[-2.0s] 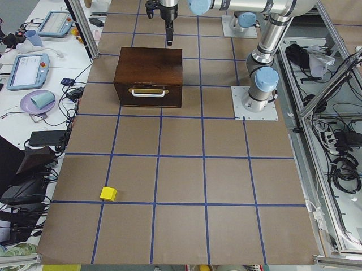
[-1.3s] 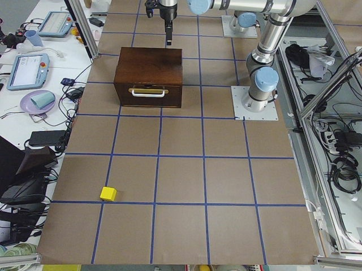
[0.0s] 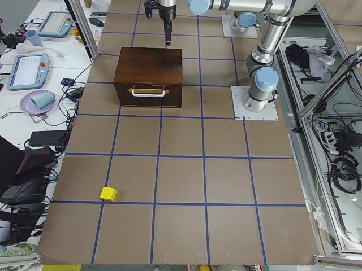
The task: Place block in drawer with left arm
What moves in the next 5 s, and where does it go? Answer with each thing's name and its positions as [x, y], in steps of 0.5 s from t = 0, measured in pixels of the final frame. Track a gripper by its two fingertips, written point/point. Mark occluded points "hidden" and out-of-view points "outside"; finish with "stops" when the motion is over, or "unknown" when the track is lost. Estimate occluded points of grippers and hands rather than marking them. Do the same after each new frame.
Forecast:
robot's left gripper: [168, 45]/[168, 34] [165, 45]/[165, 33] [155, 58]/[155, 45] [142, 79]/[143, 65] [136, 95]/[138, 80] [138, 102]/[140, 86] [143, 105]/[144, 88] [146, 106]/[147, 90] [147, 108]/[148, 92] stops

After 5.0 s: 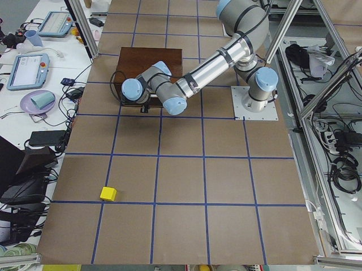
wooden drawer with white handle: [148, 82] [148, 84] [148, 86] [148, 89] [148, 92] [148, 94] [148, 95] [148, 97] [148, 99] stops
robot's left gripper: [148, 108]/[149, 95] [147, 109]/[148, 96] [148, 113]/[149, 101] [148, 116]/[149, 104] [150, 119]/[151, 106] [150, 120]/[151, 108] [151, 122]/[152, 110] [152, 125]/[153, 112] [152, 126]/[153, 114] stops

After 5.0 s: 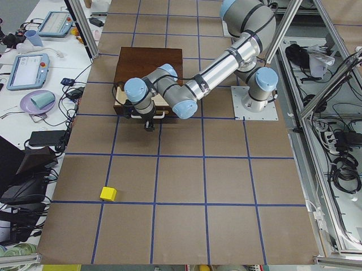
robot's left gripper: [153, 129]/[155, 116] [153, 130]/[155, 118] [153, 131]/[155, 119] [153, 132]/[155, 119] [146, 134]/[149, 118] [136, 138]/[139, 122] [128, 157]/[130, 139] [114, 177]/[118, 159] [109, 192]/[113, 173] [108, 199]/[112, 180] [107, 200]/[112, 181]

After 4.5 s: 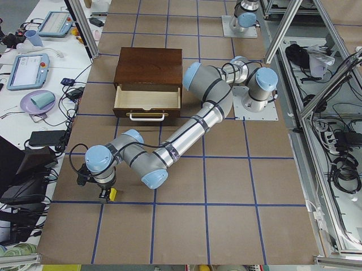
yellow block: [108, 194] [108, 194] [108, 194] [109, 194] [110, 190] [112, 182] [122, 157] [131, 133] [136, 118] [139, 105] [142, 93]
robot's left gripper: [108, 199]/[113, 180] [107, 200]/[112, 181] [107, 201]/[112, 183] [107, 200]/[111, 185] [107, 198]/[110, 187] [110, 189]/[113, 177] [122, 169]/[125, 158] [131, 140]/[134, 129] [131, 108]/[133, 98] [135, 93]/[136, 84] [142, 96]/[143, 87]

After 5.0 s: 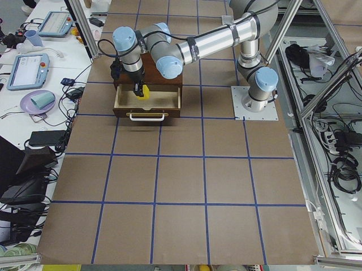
yellow block: [143, 92] [144, 95] [146, 99] stops
robot's left gripper: [142, 96]/[143, 87] [145, 101]/[146, 93] [146, 103]/[147, 95] [145, 105]/[146, 91] [148, 98]/[149, 83] [158, 80]/[158, 65] [166, 64]/[166, 50] [165, 59]/[165, 46] [164, 47]/[162, 35] [164, 43]/[164, 31] [160, 42]/[161, 31]

